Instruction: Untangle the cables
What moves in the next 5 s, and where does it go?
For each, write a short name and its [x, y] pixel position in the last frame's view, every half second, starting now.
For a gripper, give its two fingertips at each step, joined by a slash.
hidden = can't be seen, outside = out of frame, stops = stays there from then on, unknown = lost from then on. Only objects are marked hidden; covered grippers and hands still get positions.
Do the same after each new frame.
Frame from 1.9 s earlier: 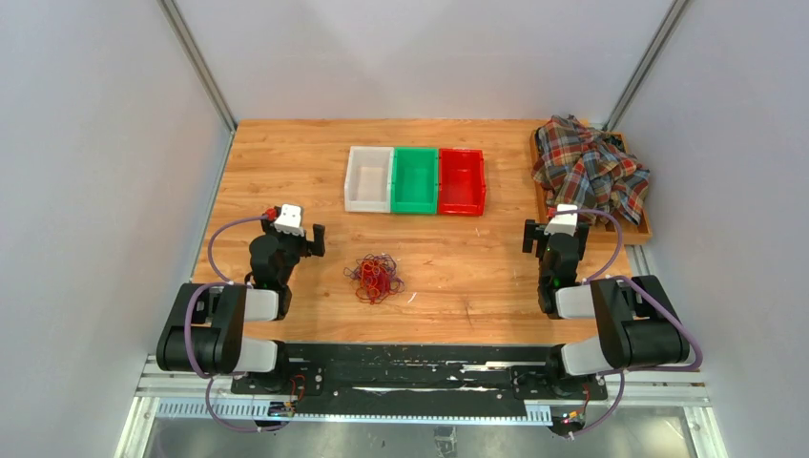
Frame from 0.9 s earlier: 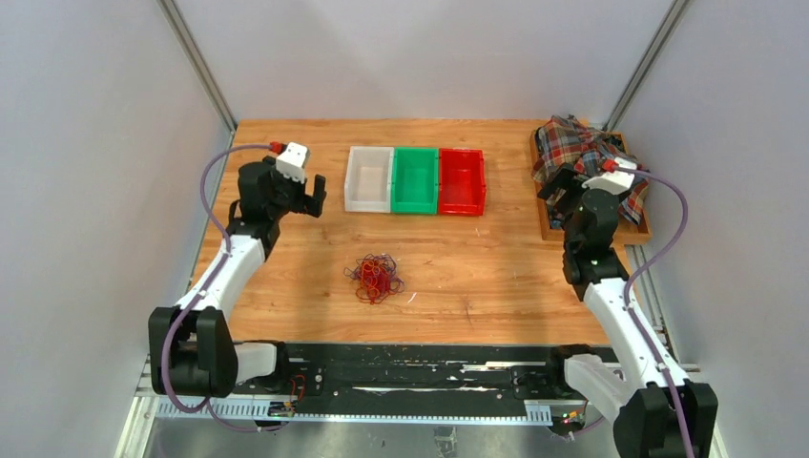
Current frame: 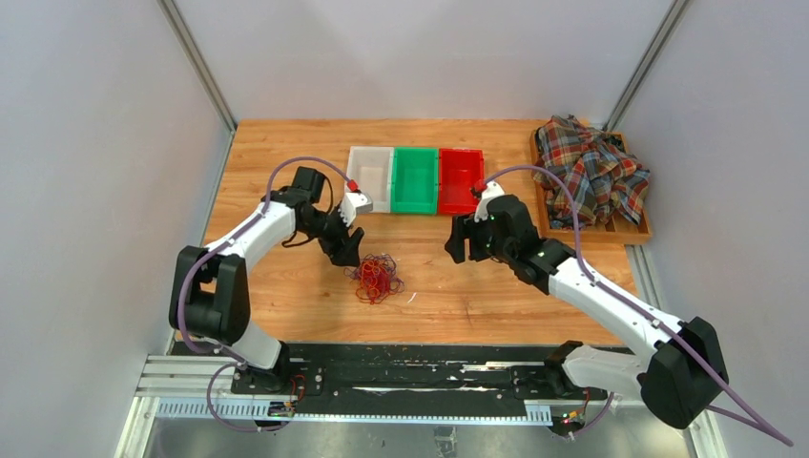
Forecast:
thin purple cable: [373, 272] [373, 272] [373, 272] [372, 270] [370, 260] [371, 245] [373, 220] [358, 188] [329, 157] [300, 143] [297, 151]
robot's left gripper: [351, 247]/[360, 264] [361, 254]/[363, 260] [364, 262]/[365, 264] [357, 248]/[357, 248] [364, 226]/[364, 226] [375, 199]/[375, 199] [375, 161]/[375, 161] [340, 106]/[340, 106] [266, 13]/[266, 13] outside outside
robot's right gripper: [446, 247]/[470, 239] [444, 255]/[459, 250] [444, 253]/[458, 248] [435, 248]/[458, 238] [388, 255]/[411, 235] [359, 238]/[380, 217] [352, 238]/[371, 225] [358, 255]/[375, 246] [369, 267]/[386, 260] [369, 269]/[388, 261] [361, 249]/[382, 234]

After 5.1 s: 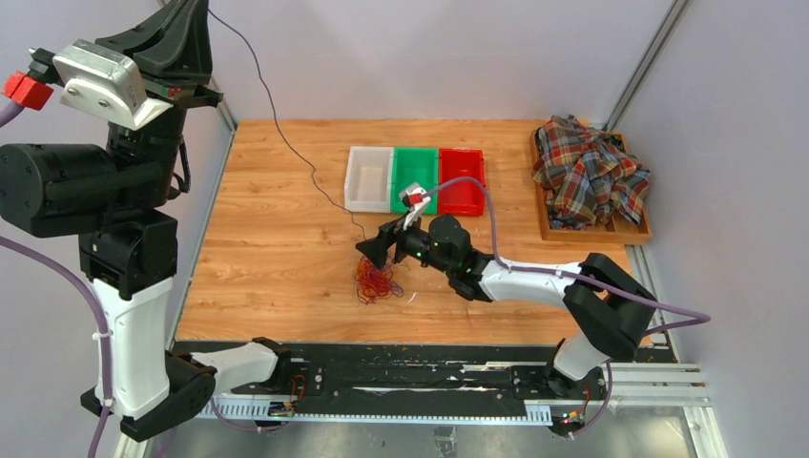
thin purple cable: [297, 152] [289, 143] [245, 141] [259, 146] [279, 172] [297, 259] [315, 275] [321, 278] [323, 272] [326, 252] [316, 242]
robot's left gripper: outside outside outside outside [171, 14]/[171, 14] [277, 173]/[277, 173] [301, 220]/[319, 251] [336, 272]/[345, 297] [348, 281]/[352, 290] [344, 251]/[344, 251] [342, 219]/[342, 219]
robot's right gripper: [356, 245]/[377, 229] [342, 249]/[356, 236] [360, 265]/[372, 258] [372, 267]/[392, 258] [350, 246]/[365, 234] [373, 251]/[388, 242] [386, 248]/[404, 239] [393, 247]/[411, 239] [394, 246]/[412, 240] [388, 241]/[409, 233] [369, 239]/[388, 221]

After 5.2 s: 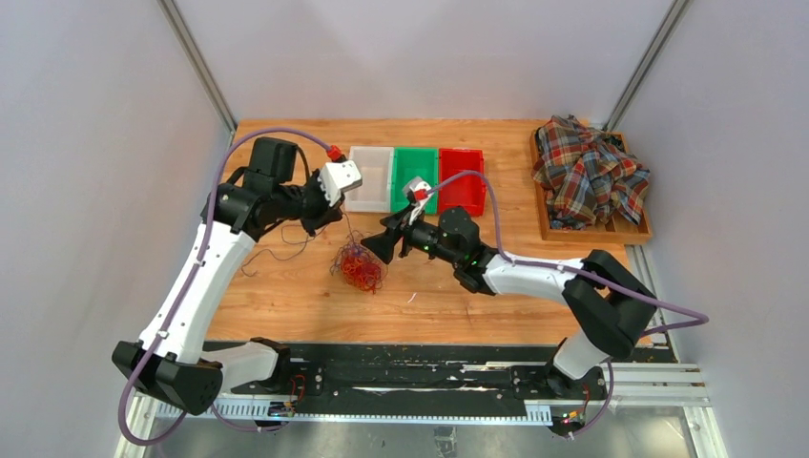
tangled red and purple cable bundle: [359, 266] [360, 261] [371, 253] [376, 259] [381, 264] stops
thin purple cable: [308, 243] [303, 245] [328, 233] [323, 212] [317, 190] [318, 176] [330, 171] [371, 145] [444, 123] [470, 120] [473, 112]
robot's left gripper: [342, 217]/[342, 217] [344, 210]/[344, 210] [340, 176]/[340, 176] [315, 123]/[315, 123] [311, 107]/[311, 107] [313, 113]/[313, 113] [313, 114]/[313, 114] [322, 120]/[322, 120] [398, 124]/[398, 124] [437, 106]/[437, 106] [438, 95]/[438, 95]
robot's right gripper: [362, 241]/[379, 222] [336, 222]/[346, 211] [359, 242]/[368, 236] [377, 260]/[388, 255] [371, 236]/[395, 222] [313, 227]/[332, 198] [294, 188]/[301, 181] [372, 107]/[373, 106] [452, 104]/[453, 104] [473, 103]/[475, 103] [468, 86]/[469, 85]

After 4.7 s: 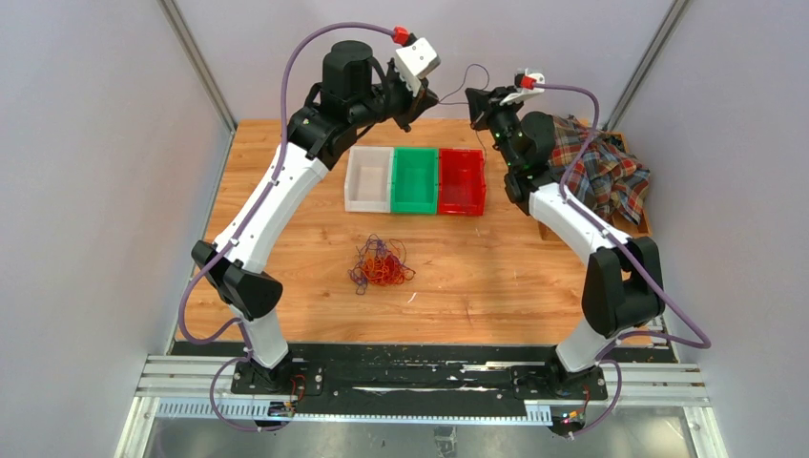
thin purple cable: [474, 111] [473, 113] [464, 123] [462, 118] [456, 121] [451, 144] [473, 148] [485, 151] [485, 169] [477, 175] [470, 180]
robot's left gripper: [438, 100]/[438, 100] [439, 99]/[439, 99] [439, 117]/[439, 117] [440, 87]/[440, 87] [440, 91]/[440, 91] [446, 108]/[446, 108] [483, 113]/[483, 113] [496, 113]/[496, 113] [497, 140]/[497, 140] [488, 141]/[488, 141] [466, 143]/[466, 143]
robot's right gripper: [469, 90]/[470, 89] [464, 95]/[465, 95] [458, 144]/[459, 144] [463, 71]/[464, 71] [458, 92]/[460, 92] [454, 166]/[472, 166] [478, 185]/[498, 189] [488, 184]/[507, 190] [497, 195]/[515, 201] [505, 202]/[520, 208] [503, 203]/[520, 210]

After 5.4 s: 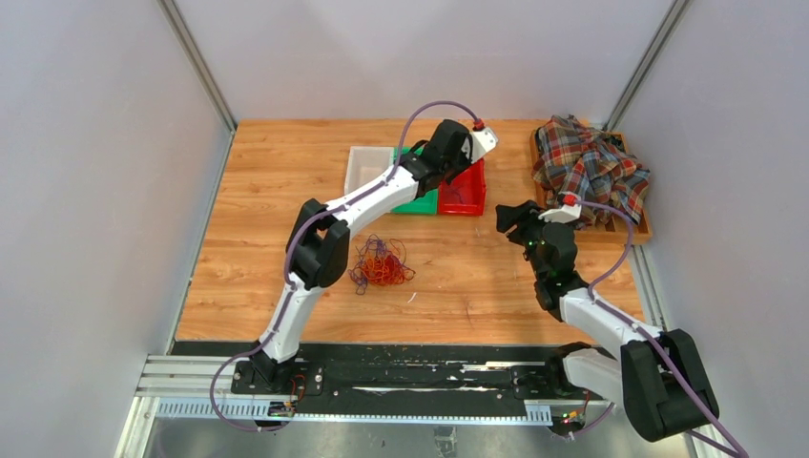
robot's left gripper: [452, 162]/[452, 162] [440, 170]/[440, 170] [430, 160]/[430, 160] [415, 149]/[415, 149] [464, 152]/[464, 152] [461, 180]/[461, 180] [456, 186]/[463, 196] [446, 141]/[464, 159] [447, 140]/[467, 151] [453, 139]/[470, 146] [463, 147]/[464, 148]
robot's right gripper: [500, 206]/[516, 212] [500, 207]/[515, 214] [500, 210]/[516, 217] [500, 214]/[515, 220] [502, 223]/[517, 229] [505, 224]/[519, 230] [504, 215]/[523, 223] [494, 175]/[515, 183] [493, 188]/[513, 196] [500, 191]/[518, 197] [505, 192]/[520, 197]

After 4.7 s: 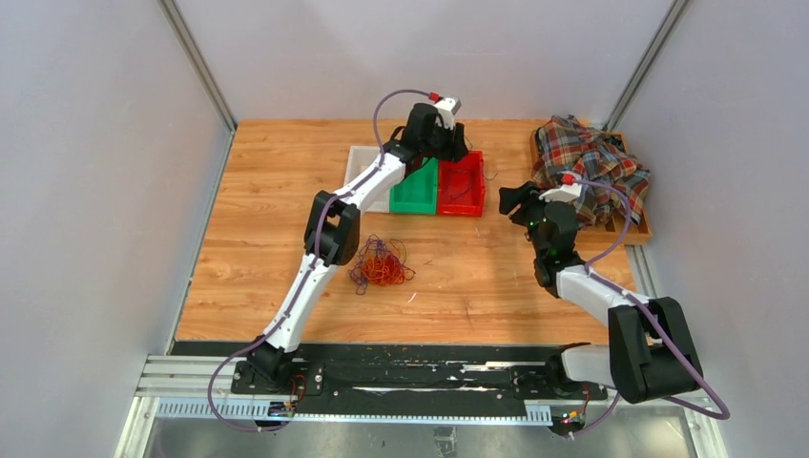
robot's left gripper: [456, 147]/[468, 152] [464, 151]/[464, 151] [462, 161]/[462, 161] [465, 184]/[465, 184] [450, 178]/[467, 198] [433, 154]/[453, 176] [355, 234]/[372, 251] [366, 235]/[380, 240] [377, 236]/[378, 237] [376, 214]/[376, 214] [377, 209]/[377, 209]
robot's right gripper: [503, 188]/[520, 194] [507, 192]/[519, 196] [507, 194]/[518, 198] [505, 196]/[519, 201] [502, 190]/[520, 197] [485, 187]/[507, 191] [428, 232]/[447, 227] [437, 240]/[454, 236] [439, 237]/[456, 234] [425, 233]/[449, 225] [379, 217]/[403, 200]

